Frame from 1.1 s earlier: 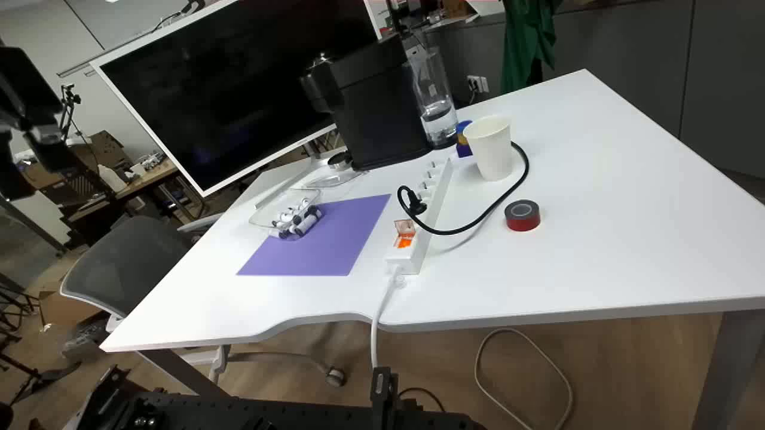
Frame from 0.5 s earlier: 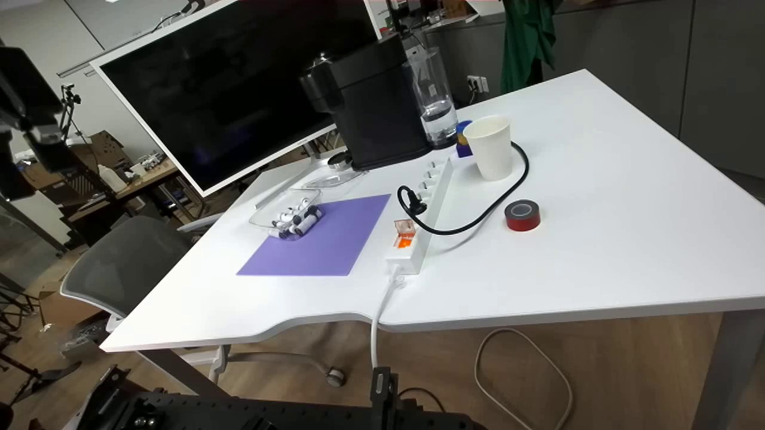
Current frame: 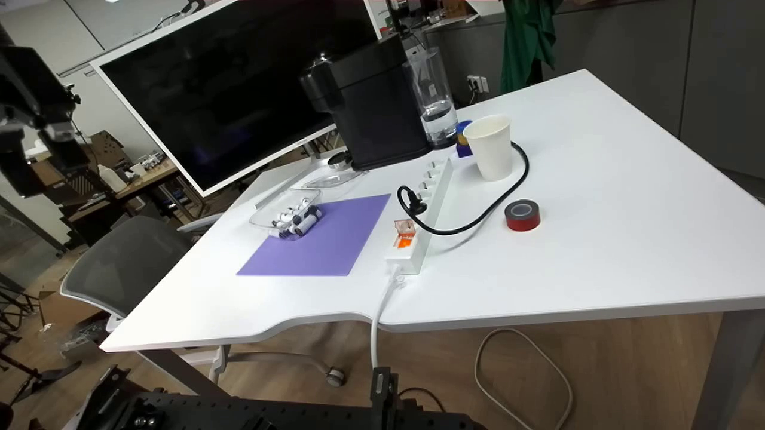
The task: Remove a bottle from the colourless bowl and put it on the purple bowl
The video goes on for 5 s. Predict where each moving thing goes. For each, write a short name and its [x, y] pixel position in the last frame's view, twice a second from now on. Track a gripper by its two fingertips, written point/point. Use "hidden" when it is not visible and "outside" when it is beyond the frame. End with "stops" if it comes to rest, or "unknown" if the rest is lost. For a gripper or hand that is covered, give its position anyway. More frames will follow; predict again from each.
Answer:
black robot gripper: [35, 195]/[81, 167] [146, 172]/[185, 117] [203, 171]/[240, 116] [218, 173]/[251, 120] [243, 189]/[264, 140] [239, 200]/[279, 176] [250, 208]/[286, 183] [263, 216]/[293, 189] [275, 223]/[301, 195] [276, 218]/[296, 197] [278, 214]/[291, 200]

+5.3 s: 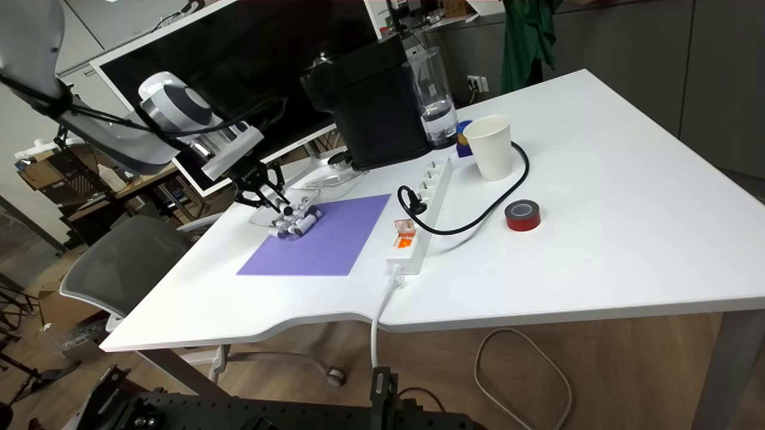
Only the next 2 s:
small white bottle with dark cap: [280, 203] [284, 188] [308, 199] [319, 218] [333, 233]
black robot gripper: [279, 210]/[288, 202] [284, 195]/[295, 188] [307, 204]/[320, 197] [315, 223]/[329, 216] [305, 229]/[337, 213]

